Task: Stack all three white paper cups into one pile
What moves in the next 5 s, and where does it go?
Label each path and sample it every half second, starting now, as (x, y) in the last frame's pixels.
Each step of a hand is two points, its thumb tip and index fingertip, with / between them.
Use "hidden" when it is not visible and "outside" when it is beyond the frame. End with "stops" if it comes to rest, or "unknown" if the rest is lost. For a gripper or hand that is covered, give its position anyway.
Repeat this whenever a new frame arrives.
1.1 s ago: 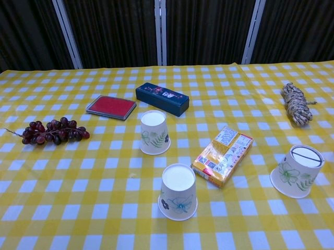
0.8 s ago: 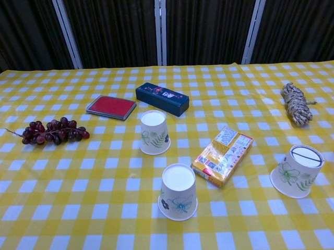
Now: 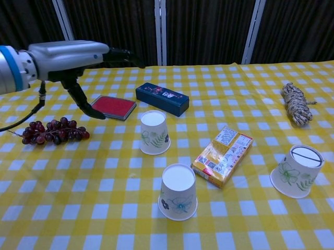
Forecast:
white paper cup with leaf print: (154, 133) (154, 133) (151, 133) (153, 116) (168, 132) (172, 159) (182, 173) (179, 185) (178, 188) stops
left robot hand: (104, 118)/(144, 67) (144, 135)/(175, 104) (147, 139)/(162, 122) (147, 123)/(160, 103) (158, 141)/(177, 117) (157, 168)/(193, 137) (158, 170)/(227, 123) (143, 154)/(209, 95) outside outside outside

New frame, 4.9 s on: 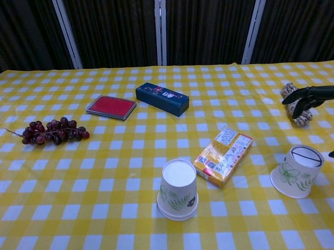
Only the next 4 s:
white paper cup with black-marked base: (297, 172) (297, 172) (299, 172) (296, 149) (237, 127) (194, 147) (181, 158) (178, 180) (178, 185)
right robot hand: (329, 155)/(283, 103) (316, 178)/(267, 131) (312, 176)/(277, 147) (311, 152)/(279, 126) (256, 129)/(214, 102) (208, 152)/(165, 128) (193, 164)/(149, 140) (220, 177)/(144, 129) (280, 136)/(214, 67)

